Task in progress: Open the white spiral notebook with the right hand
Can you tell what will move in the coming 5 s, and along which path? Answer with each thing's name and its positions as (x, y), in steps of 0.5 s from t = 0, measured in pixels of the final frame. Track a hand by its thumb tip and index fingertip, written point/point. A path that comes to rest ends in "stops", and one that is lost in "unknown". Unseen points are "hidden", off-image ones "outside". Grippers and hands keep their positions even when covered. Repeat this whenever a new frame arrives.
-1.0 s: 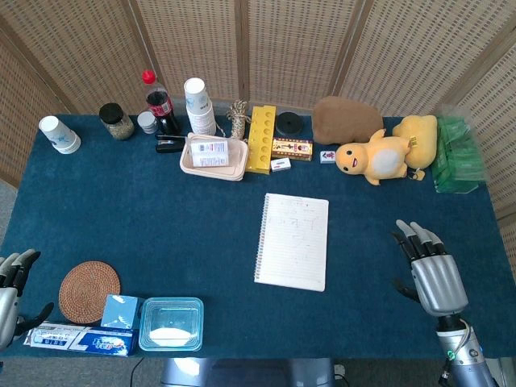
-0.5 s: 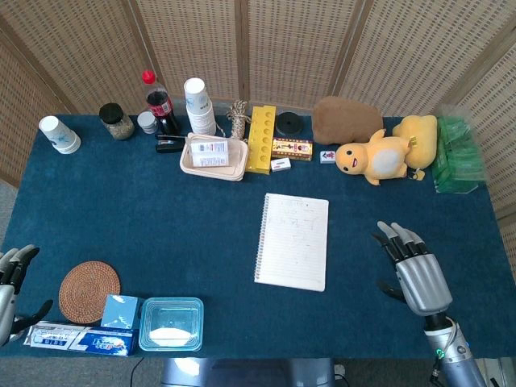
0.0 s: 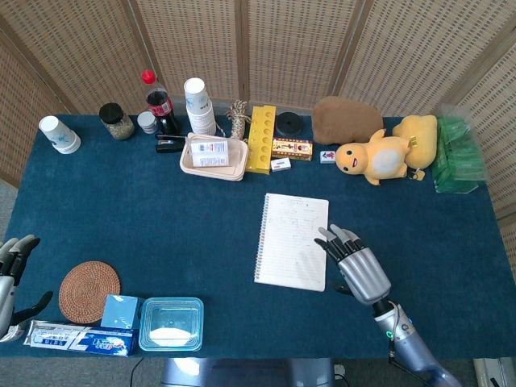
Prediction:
white spiral notebook: (292, 242) (292, 242) (292, 242) (292, 242) (286, 238) (280, 234) (277, 231) (275, 230) (267, 229) (266, 228) (262, 225)
left robot hand: (52, 292)/(40, 239) (57, 289)/(47, 236) (54, 291)/(42, 239) (54, 292)/(42, 239) (51, 293)/(39, 239) (51, 293)/(38, 240) (48, 294)/(35, 242) (45, 296)/(30, 244) (41, 298)/(24, 247) (36, 301)/(17, 249) (28, 306)/(7, 254)
right robot hand: (335, 286)/(314, 239) (324, 278)/(304, 239) (332, 288)/(303, 246) (332, 288)/(304, 247) (318, 283)/(291, 245) (306, 274)/(283, 234) (300, 258)/(285, 213) (287, 250)/(281, 198) (254, 241)/(253, 187) (238, 233)/(234, 177) (219, 227)/(213, 171)

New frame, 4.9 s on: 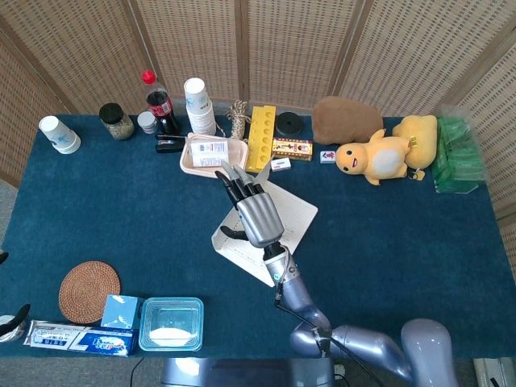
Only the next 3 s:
white spiral notebook: (263, 226) (257, 220) (244, 212) stops
left robot hand: (29, 305)/(8, 253) (25, 310)/(3, 259) (27, 310)/(5, 260) (37, 309)/(19, 258) (47, 307)/(33, 256) (52, 305)/(38, 253) (55, 308)/(40, 255)
right robot hand: (221, 227)/(215, 172) (210, 226)/(202, 170) (206, 228)/(198, 172) (250, 229)/(241, 175) (299, 235)/(289, 180) (350, 250)/(342, 194) (387, 268)/(381, 218)

